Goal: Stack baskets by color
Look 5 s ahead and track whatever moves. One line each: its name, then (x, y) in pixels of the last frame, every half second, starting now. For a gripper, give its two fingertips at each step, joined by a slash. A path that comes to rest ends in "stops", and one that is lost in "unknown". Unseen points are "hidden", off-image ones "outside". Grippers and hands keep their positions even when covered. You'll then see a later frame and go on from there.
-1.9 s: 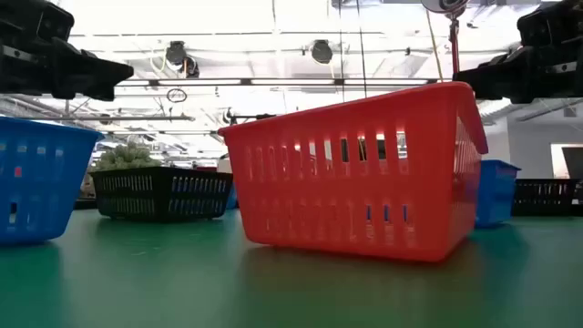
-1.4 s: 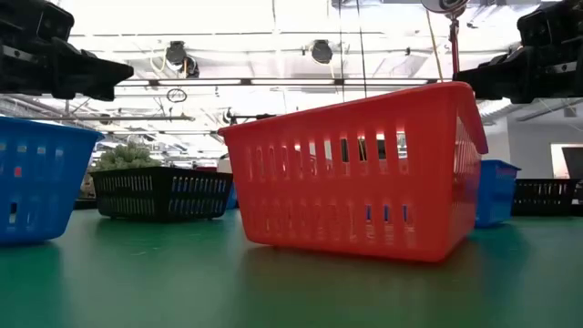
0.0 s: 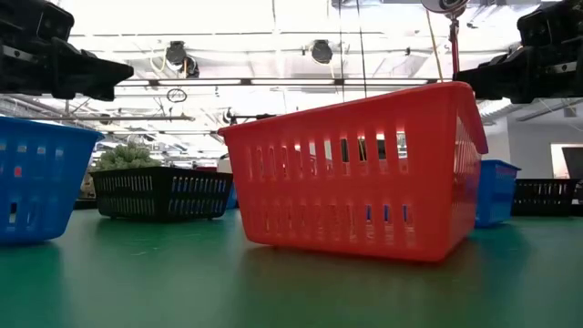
robot's left gripper: (130, 71)/(127, 70) (130, 71)/(127, 70) (130, 71)/(127, 70) (130, 71)/(127, 70) (130, 71)/(127, 70) (130, 71)/(127, 70) (130, 71)/(127, 69) (130, 70)/(127, 69) (131, 63)/(128, 61) (131, 33)/(128, 30) outside
robot's right gripper: (457, 91)/(456, 91) (458, 90)/(456, 91) (457, 88)/(456, 89) (459, 87)/(459, 88) (454, 35)/(454, 35) outside outside outside outside outside outside

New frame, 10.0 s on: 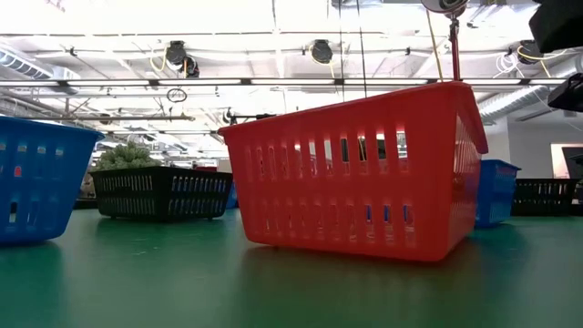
black slotted basket: hidden hidden (547, 40) (523, 29) (516, 59) (513, 89) (514, 113) (516, 134) (519, 155) (517, 159) (516, 165)
robot's right gripper: outside outside (561, 33)/(560, 35) (495, 29)/(495, 30) (482, 65)/(481, 65) (472, 78)/(471, 79) (475, 104)/(475, 105) (474, 125)/(474, 125) (478, 144)/(478, 144) (472, 146)/(472, 146) (470, 149)/(470, 149)

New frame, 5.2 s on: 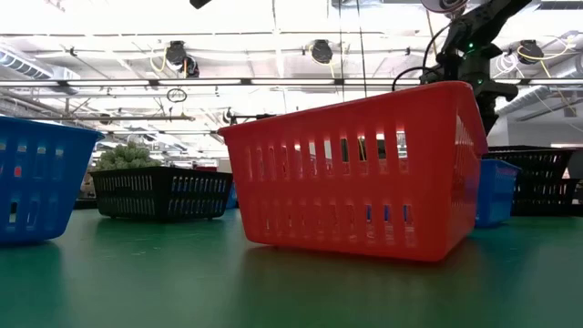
black slotted basket: (516, 169) (516, 179) (516, 181) (515, 182) (511, 182) (510, 184) (510, 189) (511, 192) (526, 193) (537, 193) (537, 193)
black slotted basket: (530, 197) (530, 197) (530, 197) (527, 197) (521, 197) (516, 197) (516, 197) (516, 197) (529, 197) (537, 198) (537, 198)
robot's right gripper: (471, 154)/(470, 154) (472, 155)/(470, 157) (477, 155)/(472, 160) (472, 152)/(471, 153) (466, 153)/(465, 153) (466, 143)/(462, 146) (445, 142)/(442, 144) (426, 164)/(426, 164) (450, 182)/(450, 182) (456, 173)/(456, 173) (472, 157)/(472, 157)

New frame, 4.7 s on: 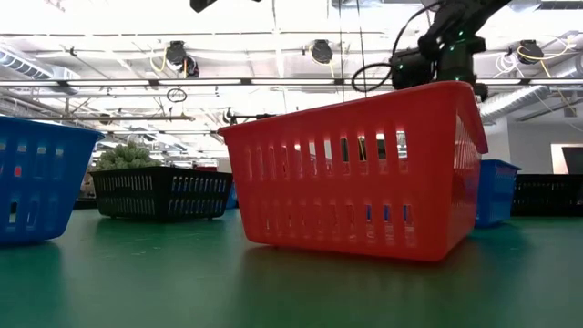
black slotted basket: (537, 193) (537, 193) (529, 193) (523, 193) stops
black slotted basket: (537, 198) (537, 198) (530, 198) (524, 198) stops
robot's left gripper: outside outside outside outside (246, 14)/(247, 11) (225, 76)/(227, 74) (223, 87)/(231, 80) (250, 112)/(268, 98) (252, 149)/(273, 139) (246, 167)/(263, 160) (253, 184)/(268, 178)
robot's right gripper: (455, 161)/(455, 161) (479, 171)/(479, 171) (470, 185)/(470, 185) (472, 184)/(472, 184) (490, 131)/(490, 131) (437, 67)/(437, 67) (418, 51)/(418, 51) (412, 38)/(412, 38) (409, 37)/(409, 37) (393, 30)/(393, 30) (390, 31)/(390, 31)

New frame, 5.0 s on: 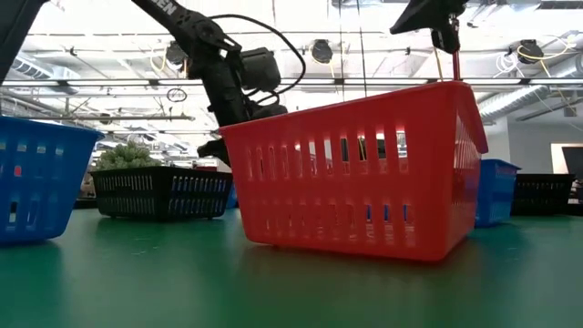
red slotted basket: hidden hidden (281, 130) (286, 83) (289, 82) (292, 81) (298, 85) (332, 99) (346, 118) (354, 139) (360, 159)
robot's left gripper: (253, 184)/(268, 178) (261, 189)/(266, 186) (261, 128)/(262, 128) (265, 79)/(265, 79) (267, 74)/(268, 74) (268, 74)/(268, 73) (275, 66)/(283, 57) (264, 60)/(276, 47) (263, 63)/(272, 52) stops
robot's right gripper: (390, 31)/(390, 31) (381, 21)/(381, 21) (363, 20)/(363, 20) (317, 36)/(323, 43) (311, 59)/(320, 67) (315, 69)/(315, 69) (322, 74)/(322, 74) (353, 89)/(353, 89) (371, 104)/(371, 104) (375, 131)/(375, 132) (380, 152)/(381, 152)

